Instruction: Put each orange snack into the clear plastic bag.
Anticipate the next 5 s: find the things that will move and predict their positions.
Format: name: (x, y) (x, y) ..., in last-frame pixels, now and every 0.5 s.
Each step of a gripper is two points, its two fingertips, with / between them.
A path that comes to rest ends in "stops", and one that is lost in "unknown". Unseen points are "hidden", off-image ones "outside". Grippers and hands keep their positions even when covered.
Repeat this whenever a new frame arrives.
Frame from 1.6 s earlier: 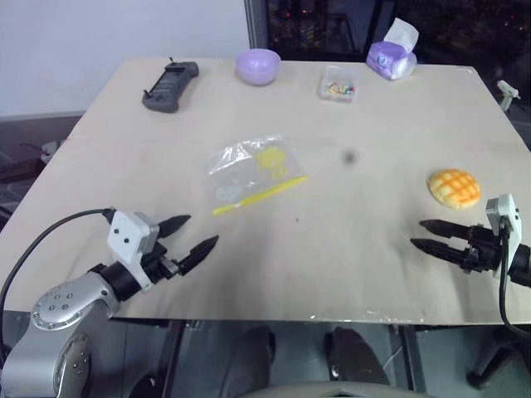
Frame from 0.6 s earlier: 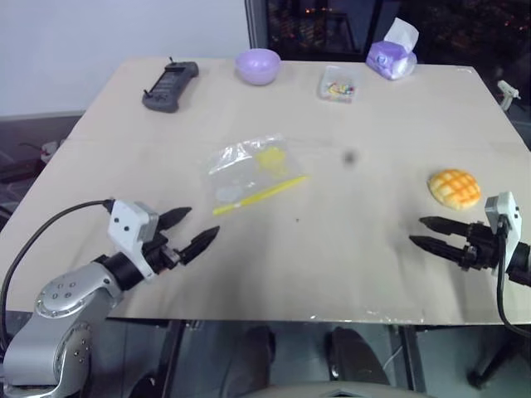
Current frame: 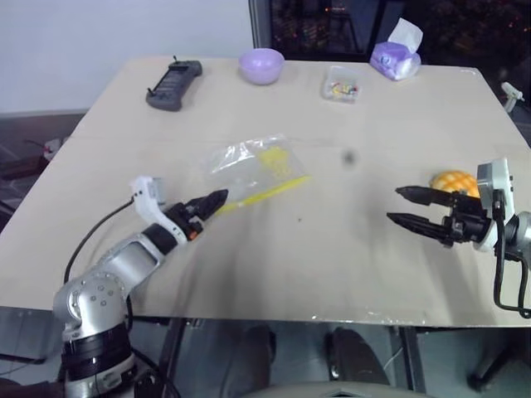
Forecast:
clear plastic bag with yellow zipper: (256, 172) (260, 171) (267, 169) (285, 168) (295, 167) (296, 166) (292, 165) (289, 164) (277, 163) (276, 158) (275, 153)
left gripper: (215, 197)/(228, 190) (224, 190)/(235, 181) (233, 185)/(241, 177) (254, 183)/(257, 180) (270, 178)/(273, 176) (276, 174)/(280, 172) (275, 174)/(278, 172) (260, 173)/(265, 173) (231, 140)/(249, 149) (241, 148)/(260, 162) (252, 157)/(271, 175)
right gripper: (395, 190)/(387, 214) (397, 191)/(387, 214) (398, 193)/(386, 216) (390, 190)/(377, 214) (364, 175)/(352, 199) (334, 159)/(326, 182) (327, 161)/(323, 179) (326, 164)/(325, 168) (316, 153)/(316, 157) (310, 152)/(310, 156) (304, 151)/(303, 155)

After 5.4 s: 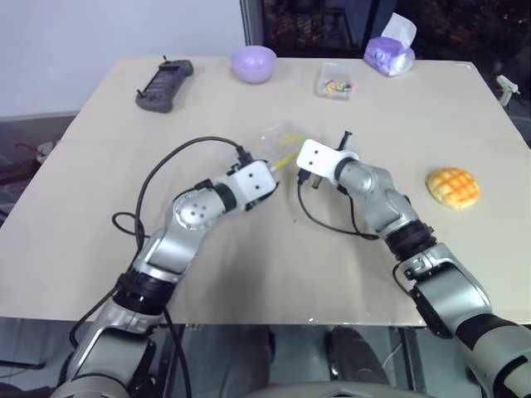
clear plastic bag with yellow zipper: (274, 150) (274, 150) (275, 151) (280, 153) stops
left gripper: (259, 161)/(279, 182) (268, 165)/(278, 175) (274, 168)/(277, 172) (276, 170)/(278, 174) (280, 173)/(282, 180) (276, 166)/(282, 182) (269, 161)/(277, 180) (269, 166)/(273, 175) (270, 169)/(271, 174) (272, 170)/(273, 173) (275, 170)/(276, 173)
right gripper: (300, 151)/(300, 155) (301, 151)/(300, 155) (304, 147)/(301, 159) (313, 135)/(304, 173) (297, 149)/(299, 173) (299, 157)/(299, 164) (302, 159)/(302, 164) (302, 158)/(302, 167) (309, 149)/(306, 181) (312, 136)/(300, 174) (306, 130)/(289, 169)

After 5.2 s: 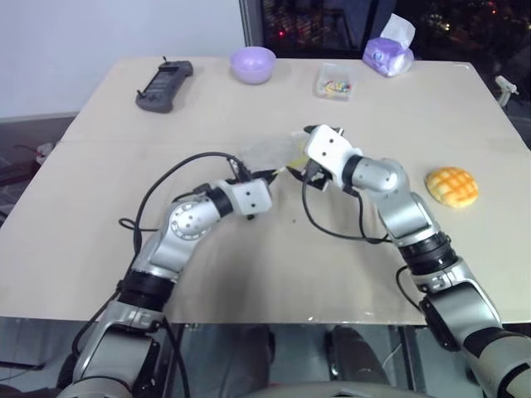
clear plastic bag with yellow zipper: (283, 154) (288, 156) (296, 156) (304, 155) (309, 152) (315, 154) (318, 160) (318, 164) (319, 162) stops
round orange bun: (452, 187) (452, 187) (453, 187) (454, 187) hidden (455, 188) (452, 187) (450, 186) (454, 188) (454, 188) (439, 179)
left gripper: (276, 170)/(277, 173) (281, 171)/(282, 174) (283, 170)/(284, 173) (285, 168)/(286, 172) (291, 166)/(292, 170) (300, 166)/(301, 169) (311, 171)/(312, 174) (310, 172)/(311, 175) (303, 173)/(304, 177) stops
right gripper: (304, 129)/(285, 167) (318, 135)/(303, 170) (341, 139)/(324, 170) (362, 143)/(339, 168) (360, 150)/(340, 165) (345, 160)/(335, 166) (340, 155)/(328, 173) (344, 155)/(328, 186) (410, 164)/(382, 184) (463, 176)/(431, 184) (450, 177)/(431, 182)

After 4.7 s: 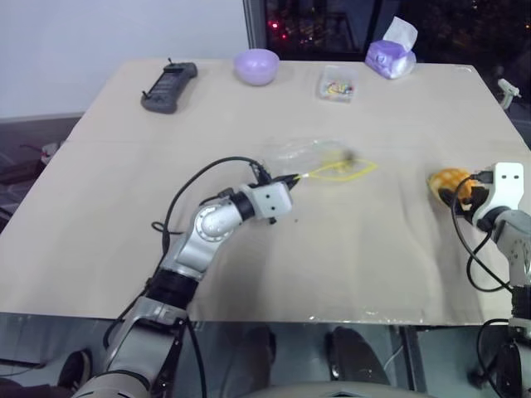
clear plastic bag with yellow zipper: (319, 159) (319, 159) (319, 159) (321, 160) (323, 163) (325, 165) (329, 168) (329, 168) (329, 167) (339, 159) (344, 163)
round orange bun: (453, 187) (426, 172) (373, 180) (342, 184) (340, 174) (339, 169) (344, 173) (343, 173) (342, 173) (350, 161) (352, 168)
left gripper: (300, 175)/(300, 178) (300, 175)/(300, 178) (301, 175)/(302, 178) (305, 175)/(306, 178) (317, 178)/(317, 182) (327, 181)/(327, 185) (323, 178)/(324, 182) (324, 178)/(325, 182) (322, 179)/(323, 182) (316, 165)/(317, 168) (314, 162)/(315, 165)
right gripper: (465, 182)/(438, 191) (436, 172)/(425, 175) (386, 179)/(376, 186) (355, 182)/(347, 192) (351, 173)/(344, 183) (345, 164)/(340, 175) (382, 169)/(362, 190) (387, 155)/(368, 185) (376, 166)/(369, 183) (379, 155)/(378, 162) (380, 163)/(378, 174)

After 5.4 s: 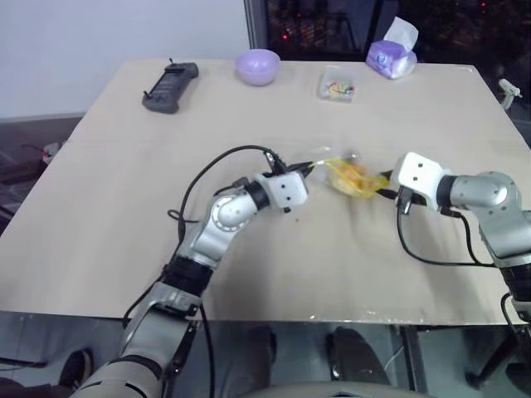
right gripper: (379, 173)/(376, 191) (381, 158)/(372, 189) (356, 156)/(349, 187) (339, 157)/(334, 184) (330, 158)/(327, 178) (321, 160)/(320, 172) (317, 161)/(317, 171) (318, 162)/(318, 171) (319, 164)/(319, 172) (322, 165)/(323, 172) (325, 165)/(325, 172)

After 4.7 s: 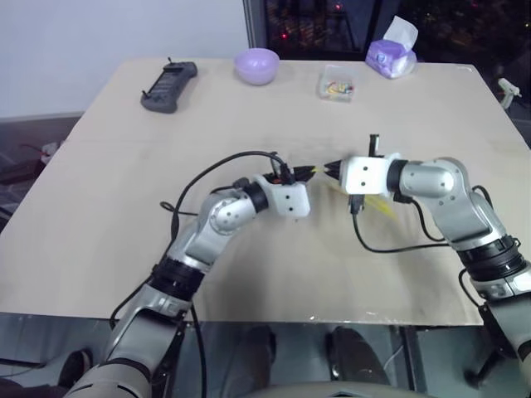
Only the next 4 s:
clear plastic bag with yellow zipper: (352, 177) (350, 177) (347, 176) (345, 173) (342, 169) (340, 161) (339, 135) (339, 178) (350, 217)
round orange bun: (354, 177) (353, 177) (353, 177) (352, 175) (352, 172) (350, 167) (342, 149) (344, 180) (355, 209)
left gripper: (315, 167)/(315, 172) (312, 166)/(313, 172) (309, 166)/(309, 172) (307, 168)/(308, 174) (307, 170)/(307, 176) (305, 159)/(305, 165) (298, 98)/(300, 104) (275, 144)/(285, 161) (246, 183)/(268, 216)
right gripper: (324, 165)/(324, 172) (326, 165)/(326, 172) (330, 167)/(330, 174) (348, 171)/(347, 177) (368, 175)/(368, 181) (384, 166)/(383, 173) (390, 115)/(387, 123) (394, 156)/(386, 175) (416, 187)/(399, 226)

